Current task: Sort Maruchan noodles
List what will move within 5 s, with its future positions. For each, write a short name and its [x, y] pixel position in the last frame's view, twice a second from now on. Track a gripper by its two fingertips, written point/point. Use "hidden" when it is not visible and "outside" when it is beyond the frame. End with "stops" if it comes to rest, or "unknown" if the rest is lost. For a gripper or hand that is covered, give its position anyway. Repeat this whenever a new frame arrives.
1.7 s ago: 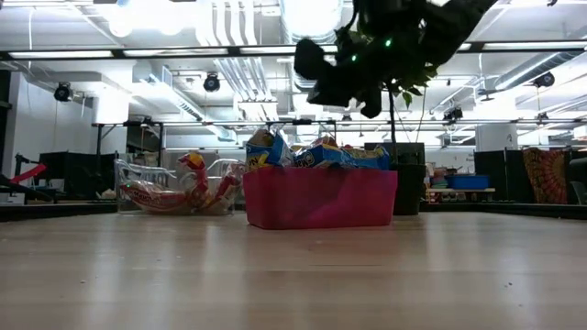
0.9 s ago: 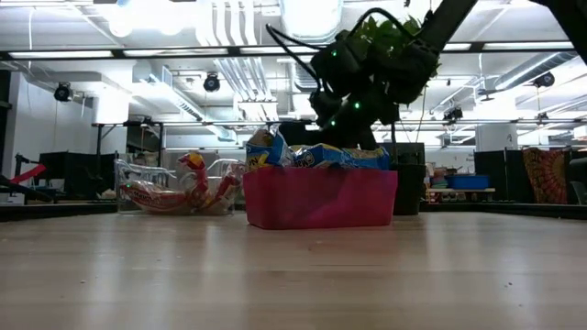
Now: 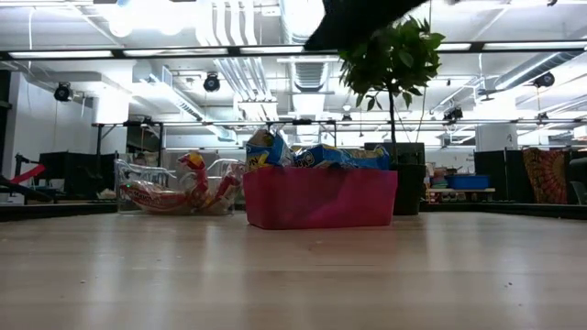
red Maruchan noodle packet: [155, 197] [155, 197] [155, 197] [155, 197] [155, 198] [153, 201] [146, 192] [142, 187] stops
red Maruchan noodle packet: [194, 181] [194, 181] [194, 181] [194, 181] [190, 185] [186, 188] [180, 191] stops
robot's left gripper: outside [202, 70]/[206, 69] [169, 129]/[174, 128] [155, 170]/[166, 172] [145, 182]/[156, 186] [148, 191]/[149, 191] [148, 151]/[148, 151] [159, 160]/[159, 160] [165, 158]/[166, 158] [176, 161]/[175, 162] [175, 177]/[174, 178]
robot's right gripper: [302, 53]/[302, 53] [333, 10]/[333, 10] [334, 10]/[334, 10] [338, 21]/[338, 21] stops

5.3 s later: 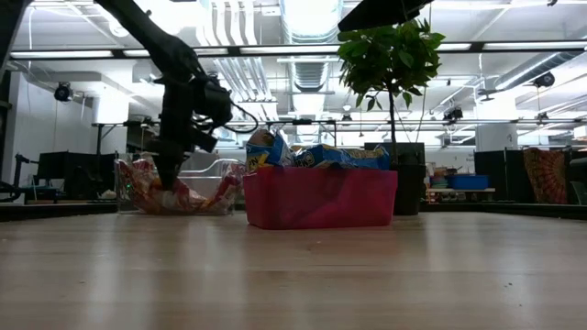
red Maruchan noodle packet: [176, 195] [192, 181] [186, 180] [182, 184] [190, 191] [196, 194] stops
robot's left gripper: [169, 187]/[166, 189] [187, 165]/[187, 165] [186, 156]/[186, 156] [179, 164]/[179, 164] [157, 149]/[162, 151] [174, 143]/[178, 143] [205, 50]/[199, 46] [151, 45]/[144, 40] [141, 72]/[135, 68] [148, 83]/[143, 80] [148, 84]/[144, 80]
robot's right gripper: [339, 25]/[339, 25] [339, 25]/[339, 25] [339, 25]/[339, 25] [339, 26]/[339, 26] [340, 26]/[340, 26] [341, 29]/[341, 29] [358, 76]/[358, 76] [417, 62]/[417, 62] [461, 49]/[461, 49] stops

